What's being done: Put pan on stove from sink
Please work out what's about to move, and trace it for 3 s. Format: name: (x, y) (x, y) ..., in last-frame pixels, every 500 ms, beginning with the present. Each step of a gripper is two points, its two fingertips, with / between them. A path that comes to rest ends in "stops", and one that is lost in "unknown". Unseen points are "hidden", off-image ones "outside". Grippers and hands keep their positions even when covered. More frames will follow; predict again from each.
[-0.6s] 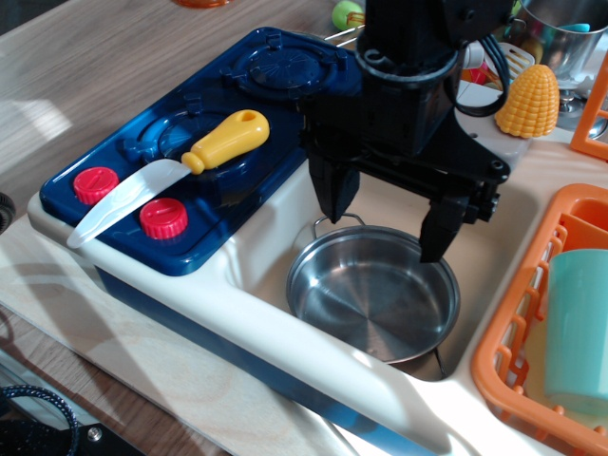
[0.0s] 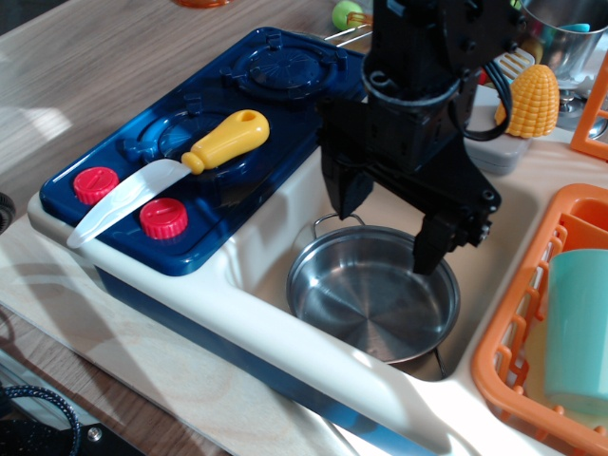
small steel pan: (373, 295) (373, 295) (381, 293) (375, 290) (369, 287) (367, 213) (366, 168)
black robot gripper: (343, 219)/(420, 274) (369, 202)/(409, 274) (387, 224)/(413, 290) (378, 235)/(393, 273) (369, 245)/(372, 256) (348, 155)/(351, 166) (335, 101)/(338, 112)

